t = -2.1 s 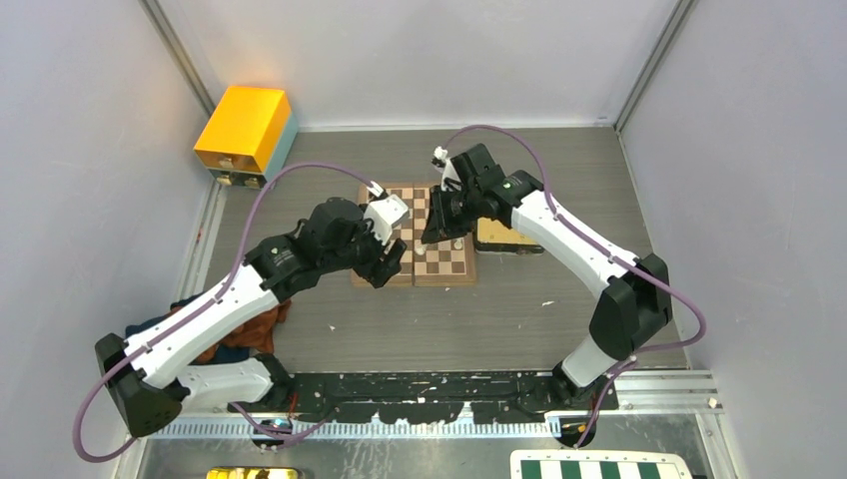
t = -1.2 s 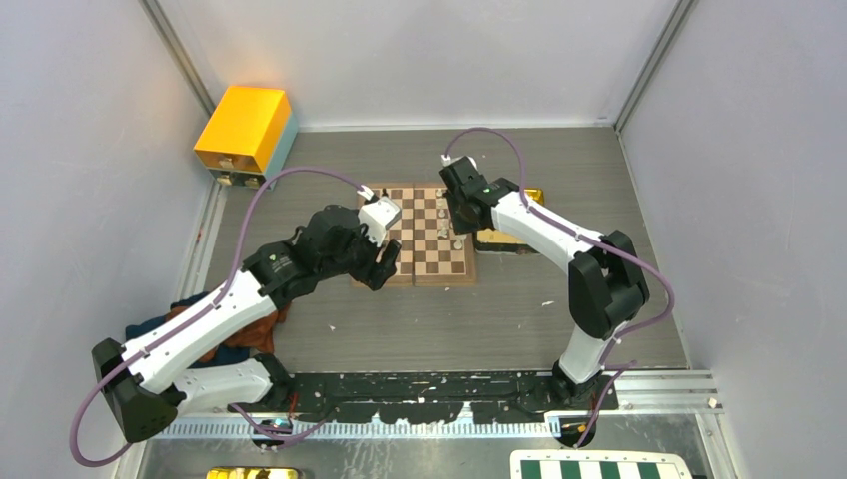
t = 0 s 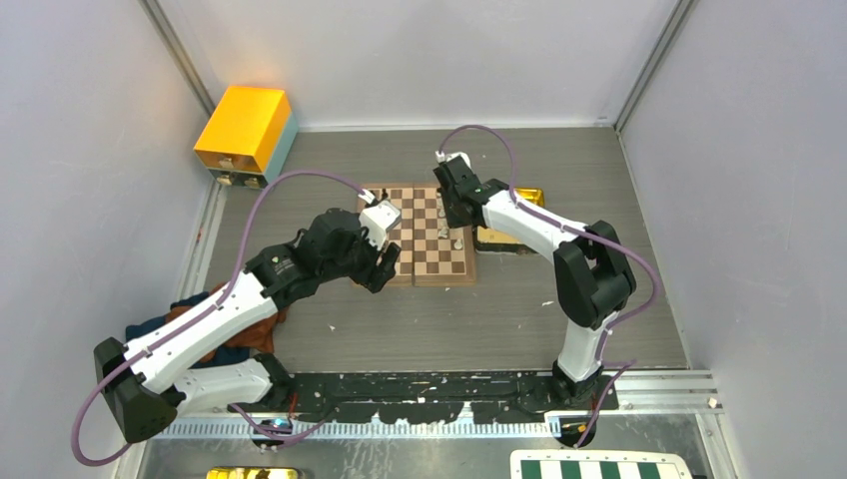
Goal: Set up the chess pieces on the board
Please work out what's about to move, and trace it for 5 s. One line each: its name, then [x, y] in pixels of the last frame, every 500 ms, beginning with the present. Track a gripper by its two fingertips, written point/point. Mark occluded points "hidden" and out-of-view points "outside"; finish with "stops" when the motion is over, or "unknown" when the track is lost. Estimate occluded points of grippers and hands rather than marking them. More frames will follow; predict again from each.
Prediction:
right gripper: [449, 225]/[462, 226] [447, 229]/[461, 229] [448, 231]/[461, 231] [449, 232]/[462, 232] [449, 233]/[462, 232] [445, 236]/[458, 233] [440, 239]/[454, 235] [435, 243]/[450, 238] stops

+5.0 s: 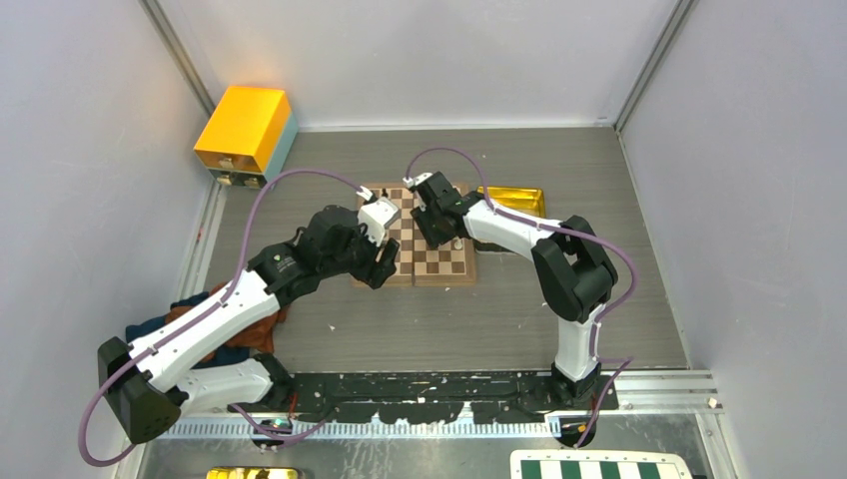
left gripper: [398, 243]/[376, 286] [398, 243]/[376, 286] [398, 243]/[376, 286] [398, 244]/[376, 286] [398, 244]/[376, 287] [398, 245]/[376, 287] [400, 246]/[379, 276] [401, 247]/[384, 263] [411, 236]/[393, 249] [417, 222]/[402, 239] [422, 227]/[412, 242]
right gripper: [431, 247]/[447, 241] [430, 245]/[447, 240] [431, 245]/[446, 239] [433, 245]/[446, 240] [435, 245]/[445, 240] [437, 245]/[445, 241] [438, 244]/[446, 241] [441, 242]/[449, 242] [432, 240]/[439, 243] [423, 242]/[430, 247] [418, 240]/[424, 246]

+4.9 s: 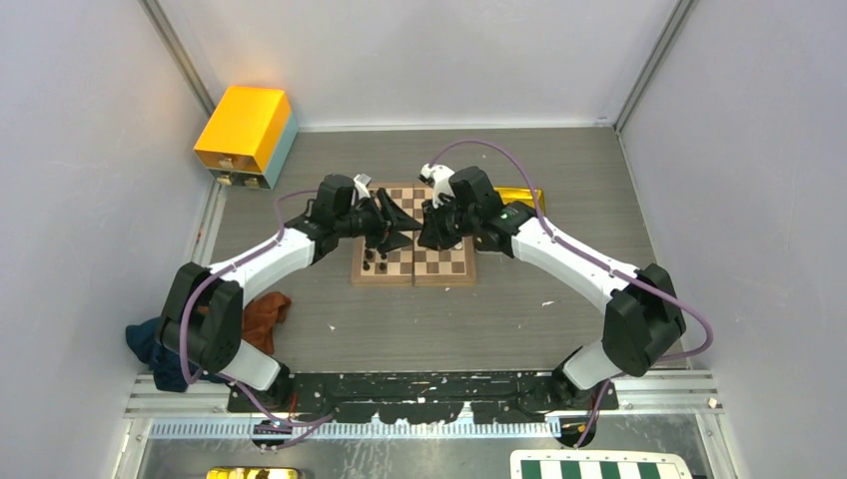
white chess piece: hidden hidden hidden hidden hidden hidden [412, 216] [405, 202] stops
left gripper: [422, 226]/[412, 242] [421, 229]/[416, 240] [420, 230]/[417, 237] [420, 232]/[417, 237] [420, 232]/[417, 237] [417, 225]/[414, 232] [410, 212]/[408, 220] [403, 198]/[403, 206] stops
right gripper: [418, 241]/[425, 246] [416, 238]/[421, 243] [414, 237]/[420, 243] [414, 237]/[420, 243] [413, 236]/[421, 245] [416, 232]/[427, 244] [418, 220]/[431, 234] [414, 202]/[426, 217] [410, 198]/[423, 212] [407, 198]/[418, 209] [405, 197]/[414, 206]

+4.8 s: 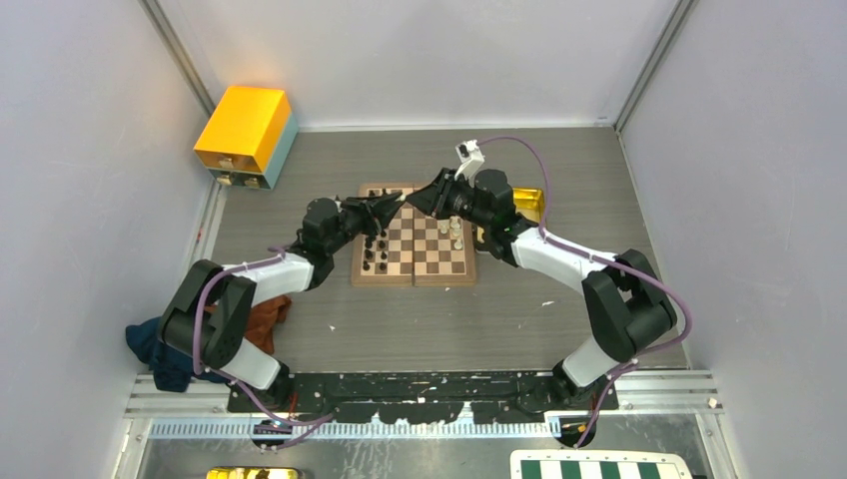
left gripper: [401, 193]/[404, 201] [402, 193]/[405, 201] [403, 193]/[406, 201] [405, 192]/[409, 204] [404, 197]/[405, 214] [395, 214]/[387, 230] [388, 225]/[373, 242] stops
right gripper: [405, 197]/[416, 208] [406, 197]/[412, 205] [407, 197]/[410, 203] [409, 199]/[412, 204] [419, 199]/[423, 204] [435, 225]/[440, 227] [443, 248]/[450, 247] stops

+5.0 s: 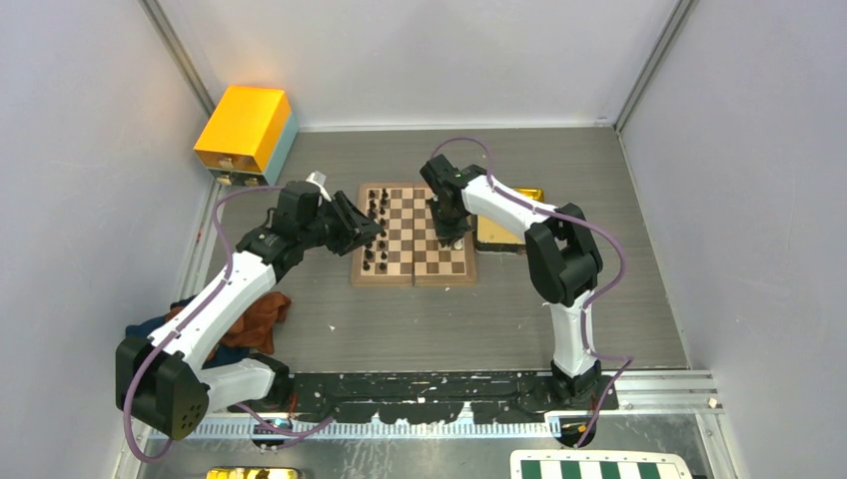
right gripper: [443, 242]/[451, 241] [442, 242]/[453, 241] [439, 240]/[454, 240] [451, 213]/[467, 213] [475, 214]/[496, 214] [490, 217]/[514, 218] [490, 214]/[512, 218] [491, 221]/[513, 223] [494, 220]/[518, 224] [497, 218]/[521, 222] [501, 214]/[521, 219]

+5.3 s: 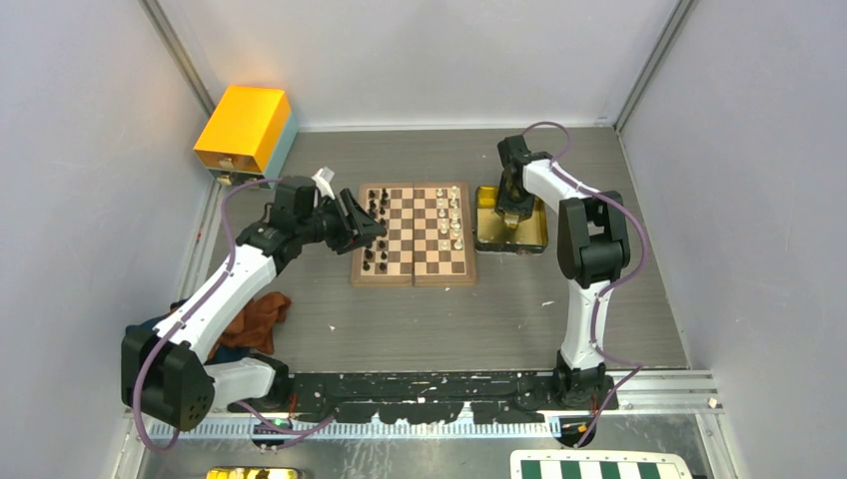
right gripper: [503, 214]/[520, 218] [505, 214]/[514, 218] [503, 216]/[510, 220] [501, 216]/[508, 222] [504, 213]/[510, 224] [505, 205]/[512, 225] [499, 186]/[514, 198] [499, 187]/[518, 191] [503, 203]/[520, 206] [503, 210]/[517, 211] [503, 209]/[515, 210]

